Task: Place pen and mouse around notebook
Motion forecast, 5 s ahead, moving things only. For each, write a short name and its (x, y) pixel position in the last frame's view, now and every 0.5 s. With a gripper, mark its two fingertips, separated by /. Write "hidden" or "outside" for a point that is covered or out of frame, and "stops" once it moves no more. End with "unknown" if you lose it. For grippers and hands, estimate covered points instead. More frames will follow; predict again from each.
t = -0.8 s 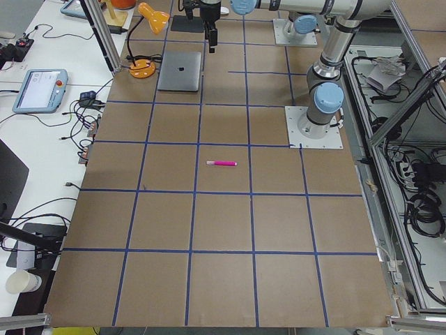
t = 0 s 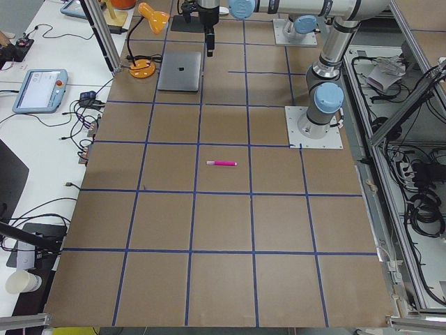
pink pen: (222, 163) (222, 163) (222, 163) (222, 163) (222, 163) (221, 161) (216, 150) (212, 138) (209, 114) (206, 89) (209, 74)
white computer mouse: (220, 10) (220, 10) (220, 10) (220, 10) (220, 10) (220, 10) (220, 9) (219, 9) (208, 13) (196, 17) (190, 20)
left gripper: (210, 57)/(210, 52) (206, 92)/(205, 87) (201, 128)/(201, 122) (201, 154)/(200, 148) (207, 163)/(207, 156) (211, 167)/(211, 160) (208, 155)/(208, 149) (205, 141)/(205, 137) (205, 117)/(204, 114) (205, 93)/(202, 91) (210, 77)/(205, 76)
right gripper: outside outside outside outside outside (221, 11)/(220, 6) (221, 11)/(220, 6) (219, 11)/(219, 6) (208, 15)/(208, 9) (196, 19)/(196, 13) (190, 21)/(190, 15)

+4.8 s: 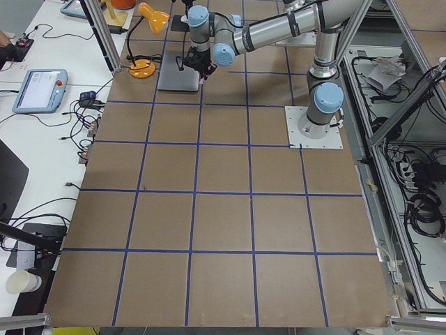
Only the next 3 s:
pink pen: (205, 75) (215, 72) (223, 70) stops
left gripper: (206, 78)/(201, 77) (216, 75)/(212, 74) (224, 71)/(220, 71) (225, 66)/(220, 68) (225, 61)/(220, 66) (212, 56)/(210, 55) (204, 52)/(203, 48)

